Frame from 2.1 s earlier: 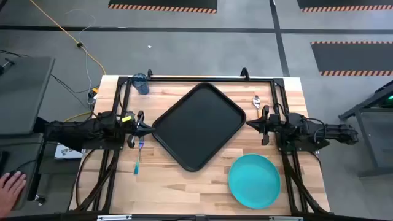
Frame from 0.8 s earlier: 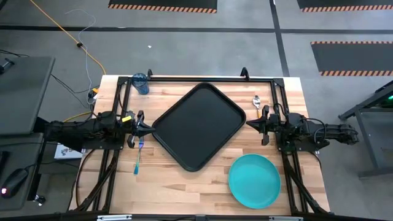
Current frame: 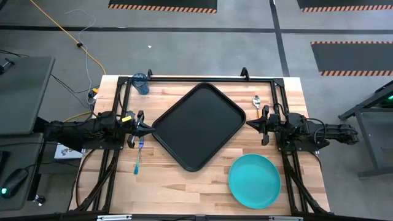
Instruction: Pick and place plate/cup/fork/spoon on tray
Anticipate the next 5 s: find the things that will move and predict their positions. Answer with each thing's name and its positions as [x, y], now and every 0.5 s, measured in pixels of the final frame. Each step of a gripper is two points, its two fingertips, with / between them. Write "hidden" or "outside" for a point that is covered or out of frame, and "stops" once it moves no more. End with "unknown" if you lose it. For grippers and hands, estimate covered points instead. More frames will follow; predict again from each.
robot's left gripper: [155, 131]/[155, 131] [155, 131]/[155, 131] [155, 131]/[155, 131] [155, 131]/[155, 131] [155, 131]/[155, 131] [155, 131]/[155, 131] [155, 131]/[155, 131] [155, 131]/[155, 131] [148, 112]/[148, 112] [145, 95]/[145, 96] [132, 83]/[142, 87]

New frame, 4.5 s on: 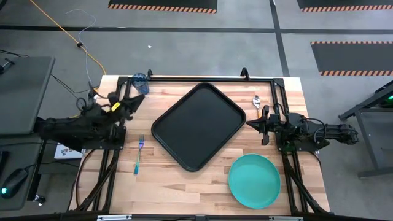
blue translucent cup: [141, 84] [141, 84] [141, 84] [141, 84] [141, 84] [141, 84] [141, 84] [141, 84] [143, 82] [165, 85] [200, 93]
robot's left gripper: [145, 95]/[145, 96] [132, 83]/[142, 87] [133, 90]/[143, 93] [135, 87]/[145, 90] [133, 87]/[143, 90] [134, 84]/[144, 87] [136, 87]/[145, 89] [141, 85]/[150, 87] [143, 86]/[145, 87] [169, 76]/[170, 77] [207, 99]/[207, 99]

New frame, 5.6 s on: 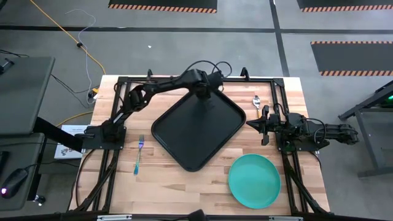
robot's left gripper: [204, 97]/[204, 97] [205, 95]/[206, 96] [206, 92]/[209, 98] [206, 89]/[211, 96] [209, 75]/[216, 81] [214, 79]/[220, 86] [189, 82]/[193, 90] [178, 85]/[180, 92] [176, 78]/[179, 84] [175, 77]/[179, 84] [177, 81]/[180, 88]
robot's right gripper: [246, 123]/[246, 123] [246, 123]/[246, 123] [246, 123]/[246, 123] [246, 123]/[246, 123] [246, 123]/[246, 123] [246, 123]/[246, 123] [246, 123]/[246, 123] [246, 123]/[246, 123] [277, 90]/[277, 90] [256, 87]/[256, 87] [251, 100]/[260, 100]

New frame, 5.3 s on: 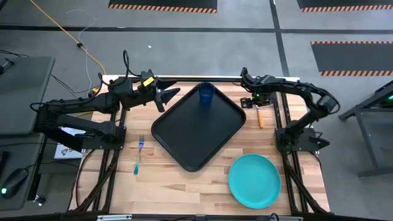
spoon with orange handle: [259, 111] [258, 111] [262, 107] [250, 105] [229, 114] [229, 110] [228, 110] [227, 112] stops
robot's right gripper: [251, 108]/[260, 106] [253, 112]/[259, 111] [260, 107]/[260, 107] [247, 99]/[248, 99] [226, 112]/[226, 112] [225, 107]/[225, 107] [226, 108]/[226, 108] [226, 109]/[226, 109] [224, 112]/[226, 109] [229, 115]/[232, 110] [250, 149]/[252, 145]

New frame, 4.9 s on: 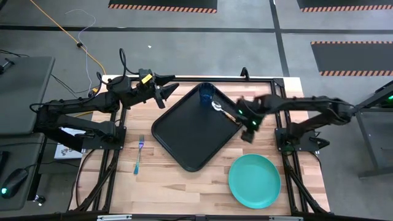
teal plate: [254, 181] [254, 181] [254, 181] [254, 181] [254, 182] [228, 176] [210, 155] [192, 135] [189, 125] stops
robot's right gripper: [245, 141]/[247, 137] [255, 155]/[256, 150] [257, 157]/[257, 152] [257, 159]/[257, 153] [256, 158]/[256, 157] [235, 151]/[235, 151] [215, 126]/[216, 126] [210, 125]/[210, 125] [209, 119]/[210, 119] [208, 125]/[213, 124] [213, 127]/[217, 123]

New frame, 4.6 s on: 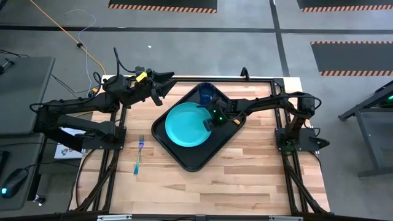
robot's left gripper: [174, 73]/[177, 79] [175, 75]/[178, 82] [175, 89]/[178, 97] [150, 120]/[158, 122] [139, 141]/[148, 142] [138, 143]/[147, 143] [135, 147]/[145, 148] [133, 149]/[143, 150] [135, 150]/[145, 151] stops
robot's right gripper: [208, 127]/[213, 125] [216, 124]/[220, 121] [223, 105]/[227, 101] stops

